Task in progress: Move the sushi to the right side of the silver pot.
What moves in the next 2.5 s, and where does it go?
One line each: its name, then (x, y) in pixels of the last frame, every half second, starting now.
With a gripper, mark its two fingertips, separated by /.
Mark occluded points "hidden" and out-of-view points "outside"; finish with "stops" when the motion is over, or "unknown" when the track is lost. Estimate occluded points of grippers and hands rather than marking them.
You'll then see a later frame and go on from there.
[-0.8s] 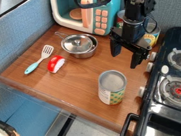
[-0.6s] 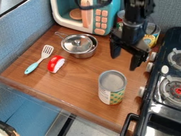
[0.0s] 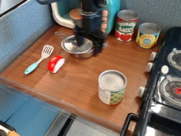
red and white toy sushi: (56, 64) (57, 64) (59, 62) (62, 61) (91, 53) (119, 46)
black robot gripper: (79, 45)/(96, 55) (58, 47)/(70, 56) (57, 52)/(70, 60) (57, 57)/(70, 64) (84, 52)/(97, 57) (112, 46)/(125, 51)

